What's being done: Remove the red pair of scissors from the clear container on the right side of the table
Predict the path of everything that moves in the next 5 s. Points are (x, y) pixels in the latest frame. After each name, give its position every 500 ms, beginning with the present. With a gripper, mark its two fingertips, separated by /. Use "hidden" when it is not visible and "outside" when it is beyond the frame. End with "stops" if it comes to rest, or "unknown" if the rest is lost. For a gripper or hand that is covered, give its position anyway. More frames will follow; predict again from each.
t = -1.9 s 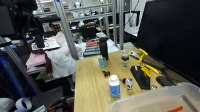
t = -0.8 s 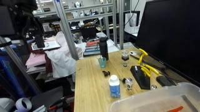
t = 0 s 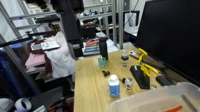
gripper: (80, 56)/(81, 48) (84, 54)/(83, 47) (88, 57)/(88, 49) (108, 77)/(112, 63) (110, 81)/(115, 66) (109, 83)/(117, 68) (115, 95)/(128, 80) (117, 95)/(130, 80) (121, 96)/(138, 83) (127, 108)/(150, 101) (127, 107)/(150, 100)

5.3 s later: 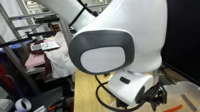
gripper: (127, 111)/(152, 108) outside outside outside outside outside outside outside outside outside outside

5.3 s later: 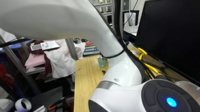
red-handled scissors: hidden hidden hidden hidden hidden hidden hidden hidden hidden (167, 109) (163, 96)
gripper: outside outside outside outside outside outside outside outside outside outside (157, 93)/(174, 96)

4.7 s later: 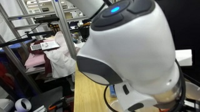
red-handled scissors: (167, 109) (158, 86) (134, 79) (124, 72) (116, 68) (110, 69) (106, 69) (99, 71) (95, 75) (96, 78) (98, 81)
gripper: (160, 108)/outside (149, 86)/(164, 88) (129, 81)/(139, 80) (116, 75)/(124, 72) (110, 72)/(116, 67) (109, 71)/(115, 66) (103, 69)/(108, 64) (96, 75)/(100, 70) (93, 81)/(97, 76) (94, 82)/(98, 78) (95, 83)/(99, 77)

